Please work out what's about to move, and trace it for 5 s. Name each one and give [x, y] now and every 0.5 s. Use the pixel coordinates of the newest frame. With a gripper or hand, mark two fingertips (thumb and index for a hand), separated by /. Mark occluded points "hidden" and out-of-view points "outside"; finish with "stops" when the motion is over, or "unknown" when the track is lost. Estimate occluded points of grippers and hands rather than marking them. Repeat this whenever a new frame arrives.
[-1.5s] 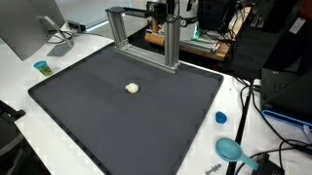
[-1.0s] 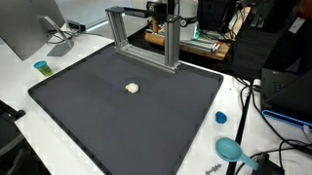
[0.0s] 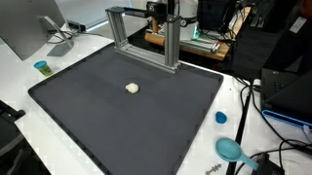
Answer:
gripper: outside outside outside outside/[161, 2] [144, 1]/[160, 5] [145, 3]/[160, 7] [149, 5]/[163, 8] [149, 5]/[161, 8] [149, 5]/[159, 8] [151, 5]/[161, 7] [151, 5]/[158, 7]

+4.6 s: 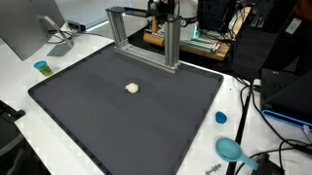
wooden roller with handle: [154, 31] [149, 28] [144, 25] [126, 23] [127, 40] [130, 41] [127, 61] [129, 74] [131, 76] stops
human hand: outside outside outside [260, 7]/[253, 16] outside outside outside outside outside [299, 3]/[293, 7] [299, 5]/[291, 12]
gripper: [151, 5]/[160, 7] [150, 5]/[158, 7] outside outside [120, 9]/[128, 12] [123, 8]/[132, 12] [119, 36]/[127, 40] [120, 50]/[128, 54] [122, 54]/[130, 58] [121, 56]/[128, 60] [121, 58]/[128, 62]

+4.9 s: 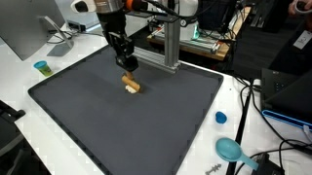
wooden roller with handle: [130, 78] [130, 78] [128, 78] [128, 78] [120, 85] [113, 80] [121, 78] [127, 78] [128, 80] [129, 79] [131, 78]
human hand: [299, 5]/[291, 12] outside [298, 2]/[292, 9] [291, 4]/[282, 14] [291, 4]/[281, 14] outside outside outside [290, 9]/[281, 16] [286, 13]/[277, 21] outside
gripper: [121, 58]/[128, 62] [122, 59]/[129, 63] [118, 57]/[124, 61] [118, 58]/[125, 63] [110, 64]/[116, 69] [101, 58]/[107, 63] [112, 54]/[119, 59] [119, 57]/[126, 62] [118, 60]/[125, 64] [117, 60]/[123, 64] [121, 60]/[127, 64]

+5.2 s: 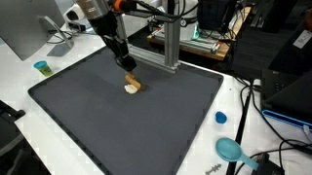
wooden roller with handle: [131, 77] [128, 68] [127, 75] [124, 80] [118, 82] [113, 84] [119, 83] [125, 82] [127, 81] [132, 80] [132, 75]
human hand: outside outside [286, 9]/[275, 18] outside outside outside outside [289, 7]/[280, 14] [284, 16]/[276, 25] [284, 16]/[275, 26] outside
gripper: [120, 58]/[126, 62] [117, 43]/[124, 46] [116, 56]/[122, 60] [113, 60]/[119, 65] [107, 65]/[113, 70] [100, 66]/[105, 71] [108, 58]/[115, 63] [113, 62]/[120, 66] [113, 63]/[120, 67] [117, 63]/[123, 66] [121, 62]/[127, 66]

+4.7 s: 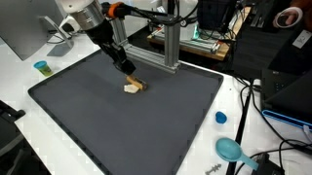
wooden roller with handle: [134, 79] [131, 73] [129, 68] [132, 71] [135, 73] [137, 76] [133, 78] [129, 80] [124, 82] [118, 85] [118, 82]
human hand: [284, 16]/[274, 25] outside outside outside outside outside outside outside [293, 2]/[286, 9] outside outside
gripper: [119, 62]/[125, 66] [120, 60]/[127, 63] [114, 46]/[121, 49] [117, 48]/[124, 52] [132, 50]/[138, 55] [131, 53]/[136, 59] [125, 57]/[129, 62] [121, 57]/[124, 62] [115, 59]/[118, 64] [108, 64]/[111, 69] [98, 50]/[103, 54]

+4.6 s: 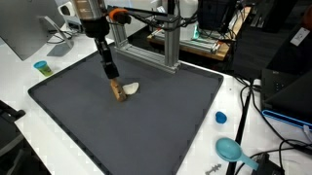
wooden roller with handle: [117, 86] [118, 81] [119, 77] [124, 74] [135, 74] [134, 66] [136, 70] [126, 72] [127, 79] [128, 82] [131, 88]
human hand: outside outside outside outside outside outside outside outside [295, 2]/[286, 6] [300, 5]/[291, 13] [301, 9]/[291, 17]
gripper: [107, 63]/[110, 69] [99, 46]/[105, 50] [112, 46]/[123, 48] [109, 52]/[120, 53] [125, 56]/[136, 54] [126, 47]/[136, 44] [127, 52]/[137, 49] [115, 54]/[125, 50] [118, 65]/[127, 60] [119, 68]/[128, 63] [121, 73]/[131, 68]

